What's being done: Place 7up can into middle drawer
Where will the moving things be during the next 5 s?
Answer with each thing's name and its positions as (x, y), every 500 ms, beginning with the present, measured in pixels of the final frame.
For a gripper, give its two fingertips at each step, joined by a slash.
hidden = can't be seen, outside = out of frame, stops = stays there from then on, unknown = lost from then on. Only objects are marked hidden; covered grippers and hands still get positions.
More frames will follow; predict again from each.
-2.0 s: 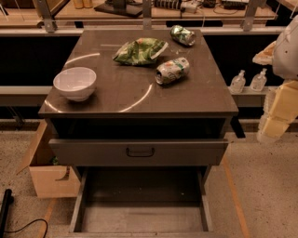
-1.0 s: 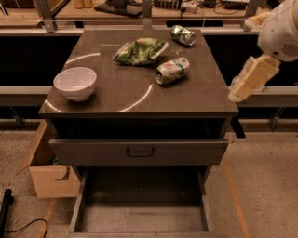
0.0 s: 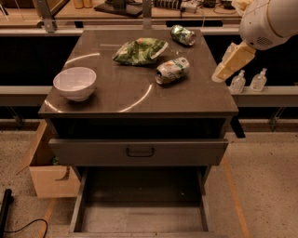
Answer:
silver 7up can: (172, 71) (172, 71) (172, 71) (172, 71) (172, 71) (172, 71) (172, 71) (172, 71) (172, 71) (171, 71) (176, 66)
robot gripper: (217, 79)/(232, 3) (214, 83)/(219, 13) (211, 87)/(206, 24) (200, 85)/(189, 25) (193, 84)/(177, 28) (189, 84)/(170, 32) (188, 87)/(167, 37) (186, 89)/(164, 41) (180, 85)/(163, 52) (174, 82)/(162, 63) (180, 75)/(169, 56)

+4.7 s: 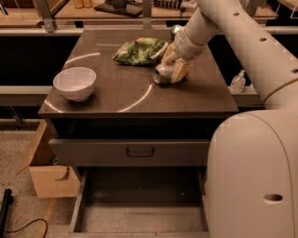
silver 7up can: (171, 72) (183, 63) (203, 55) (198, 78) (194, 102) (186, 130) (169, 169) (160, 181) (159, 177) (158, 178) (156, 181)
robot gripper: (174, 82)/(162, 63) (185, 73)/(175, 53) (200, 68)/(195, 43) (195, 91)/(192, 66) (189, 115)/(188, 89) (180, 144)/(180, 117) (164, 184)/(164, 152) (156, 196)/(157, 165) (155, 192)/(156, 162) (154, 192)/(155, 164) (153, 194)/(154, 167)

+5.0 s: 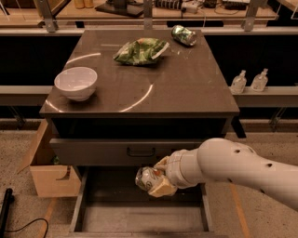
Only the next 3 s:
silver 7up can: (156, 181) (154, 187) (153, 191) (155, 196) (157, 199) (156, 197) (147, 205)
robot gripper: (153, 194)/(154, 167) (151, 198)/(153, 174) (149, 201)/(153, 179) (152, 205)/(155, 185) (153, 208)/(158, 188) (154, 207)/(164, 182) (151, 214)/(173, 176)

